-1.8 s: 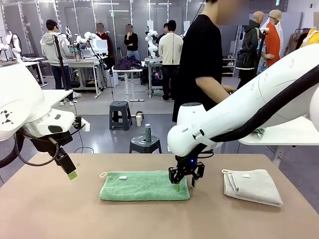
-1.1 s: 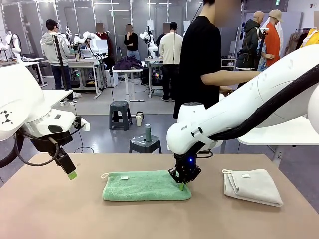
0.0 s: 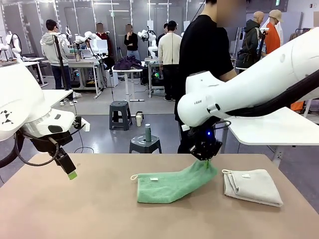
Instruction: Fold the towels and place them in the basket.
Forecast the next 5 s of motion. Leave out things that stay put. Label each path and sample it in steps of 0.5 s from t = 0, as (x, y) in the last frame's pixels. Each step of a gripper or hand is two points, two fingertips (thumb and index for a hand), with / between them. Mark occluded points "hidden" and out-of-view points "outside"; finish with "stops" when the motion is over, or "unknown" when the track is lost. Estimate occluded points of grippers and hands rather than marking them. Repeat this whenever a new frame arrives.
green towel: (176, 183) (166, 184) (163, 185) (161, 185) stops
hand on the left: outside (253, 109)/(248, 113) (215, 125)/(211, 129) (211, 129)/(208, 134) (213, 131)/(210, 136) (204, 136)/(201, 141) (186, 144)/(183, 149) (182, 139)/(179, 144) (185, 129)/(181, 134) (170, 125)/(167, 129) (158, 127)/(154, 131)
robot's right gripper: (208, 167)/(207, 167) (181, 158)/(180, 158) (162, 172)/(161, 173) (150, 179)/(149, 180) (157, 175)/(139, 179) (158, 168)/(137, 172) stops

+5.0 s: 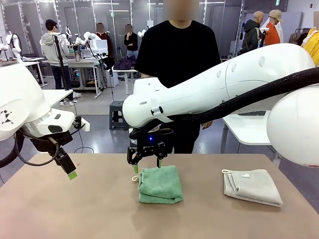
green towel: (160, 185) (160, 185) (160, 185) (160, 185) (160, 185) (160, 185) (160, 185) (157, 186) (157, 186) (157, 186) (176, 175)
hand on the left: (158, 127)/(154, 131) (143, 131)/(140, 135) (143, 131)/(141, 135) (150, 131)/(148, 135) (152, 131)/(151, 135) stops
hand on the right: (203, 125)/(202, 129) (189, 130)/(188, 134) outside outside outside outside outside outside outside outside outside
robot's right gripper: (158, 168)/(136, 172) (163, 158)/(140, 160) (193, 167)/(172, 160) (185, 180)/(168, 168) (183, 186)/(167, 173) (180, 187)/(164, 175) (168, 184)/(166, 182) (168, 185)/(166, 183) (167, 184)/(166, 183) (167, 184)/(166, 183) (182, 167)/(180, 166)

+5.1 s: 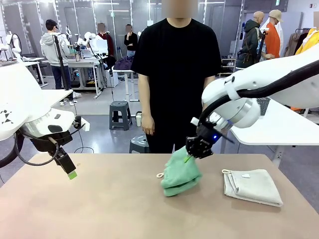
green towel: (181, 173) (204, 162) (223, 159) (237, 165) (245, 172) (249, 177) stops
hand on the left: (154, 131)/(152, 135) (155, 131)/(153, 135) (155, 131)/(154, 135) (157, 131)/(156, 135) (161, 131)/(159, 135) (163, 132)/(161, 136) (158, 137)/(156, 141) (140, 145)/(138, 149) (153, 146)/(151, 150) (170, 148)/(168, 153) (162, 147)/(159, 152)
hand on the right: outside (198, 132)/(198, 136) (199, 133)/(199, 137) (201, 133)/(201, 137) (204, 134)/(204, 138) (207, 134)/(207, 138) (204, 135)/(204, 139) (190, 138)/(190, 142) (199, 144)/(199, 148) (212, 148)/(212, 153) (263, 151)/(268, 155)
robot's right gripper: (187, 163)/(186, 162) (209, 151)/(207, 150) (227, 147)/(225, 146) (244, 153)/(242, 152) (261, 172)/(255, 170) (269, 169)/(258, 167) (268, 151)/(250, 151) (257, 154)/(241, 157) (245, 152)/(231, 160) (248, 153)/(235, 160) (248, 152)/(235, 160)

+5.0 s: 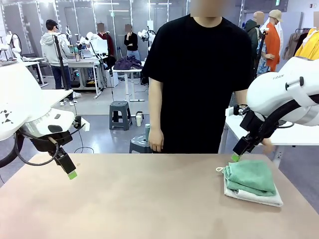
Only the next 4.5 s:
green towel: (250, 178) (240, 174) (245, 127) (250, 79) (250, 85) (249, 91) (248, 96) stops
beige towel: (252, 187) (244, 184) (248, 135) (252, 87) hidden hidden hidden hidden hidden hidden
hand on the left: (162, 147)/(159, 152) (151, 140)/(148, 144) (172, 142)/(168, 146) (193, 144)/(189, 149) (201, 139)/(198, 144) (209, 134)/(206, 140) (215, 130)/(212, 136) (211, 129)/(208, 134) (208, 127)/(205, 132) (207, 127)/(204, 131)
hand on the right: (263, 151)/(268, 155) (245, 171)/(259, 176) (245, 123)/(251, 128) (246, 75)/(243, 81) outside outside outside outside outside outside
robot's left gripper: (73, 176)/(63, 163) (71, 150)/(60, 141) (37, 122)/(28, 116) (33, 124)/(25, 117) stops
robot's right gripper: (248, 152)/(235, 160) (254, 135)/(243, 142) (282, 121)/(278, 129) (286, 123)/(281, 131) stops

